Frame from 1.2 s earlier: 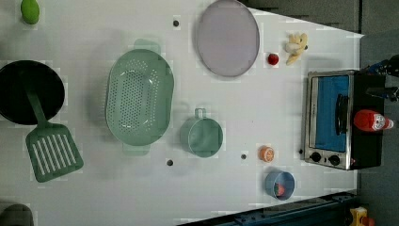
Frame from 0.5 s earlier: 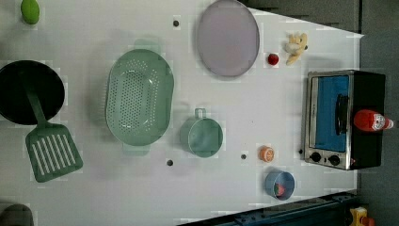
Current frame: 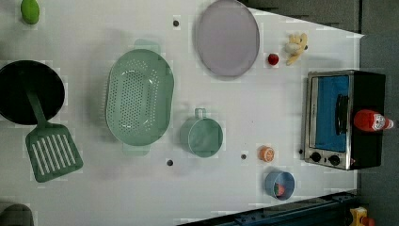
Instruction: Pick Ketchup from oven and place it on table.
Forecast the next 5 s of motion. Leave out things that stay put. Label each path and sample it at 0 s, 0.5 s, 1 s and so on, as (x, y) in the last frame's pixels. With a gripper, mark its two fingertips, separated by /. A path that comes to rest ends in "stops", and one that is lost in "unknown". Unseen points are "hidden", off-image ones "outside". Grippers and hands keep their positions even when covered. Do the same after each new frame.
red ketchup bottle: (372, 120) (372, 120) (369, 119) (357, 98) (344, 77) (329, 63) (306, 78) (283, 94) (263, 107) stops
robot gripper: outside outside (370, 107)/(371, 133) (355, 89)/(361, 114) (340, 72)/(352, 95) (323, 61)/(339, 82) (299, 76)/(315, 97) (276, 90)/(290, 111) (263, 99)/(276, 120) (299, 82)/(311, 108) outside

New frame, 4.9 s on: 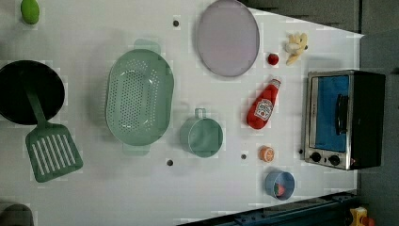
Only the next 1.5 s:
robot gripper: outside (373, 92)/(392, 122) (362, 94)/(381, 122) (370, 92)/(397, 120)

